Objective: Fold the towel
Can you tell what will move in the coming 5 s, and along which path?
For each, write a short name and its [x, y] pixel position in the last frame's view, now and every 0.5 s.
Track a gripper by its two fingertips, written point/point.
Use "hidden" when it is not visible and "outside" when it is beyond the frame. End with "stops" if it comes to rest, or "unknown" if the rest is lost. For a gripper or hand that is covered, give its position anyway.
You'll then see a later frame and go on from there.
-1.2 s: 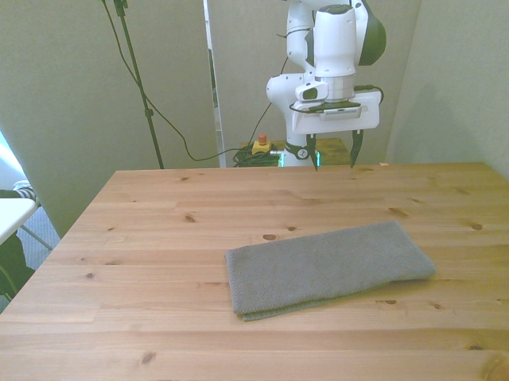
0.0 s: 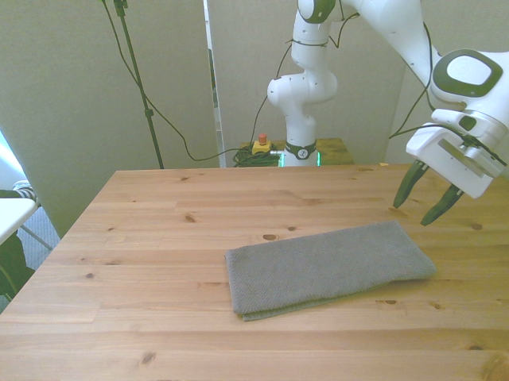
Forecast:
gray towel: [324, 269] [324, 269] [324, 269] [324, 270] [324, 270] [324, 269] [321, 266] [305, 264] [284, 266] [269, 273] [254, 280]
gripper: [399, 205]/[425, 221] [411, 220]/[432, 239] [395, 228]/[416, 248] [385, 233]/[408, 253] [391, 239]/[408, 252] [392, 240]/[405, 249] [391, 225]/[391, 225] [341, 203]/[341, 203] [276, 190]/[276, 190] [245, 227]/[245, 227] [218, 250]/[218, 250]

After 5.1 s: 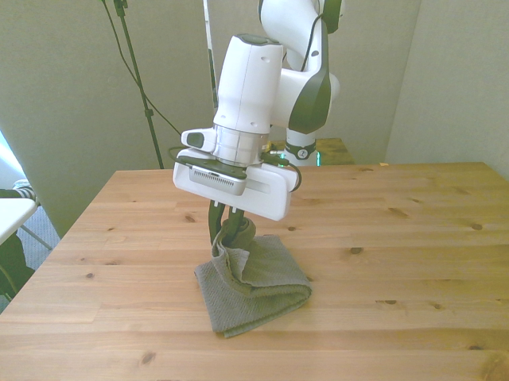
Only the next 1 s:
gripper: [219, 250]/[219, 250] [213, 246]/[231, 253] [250, 190]/[284, 193]

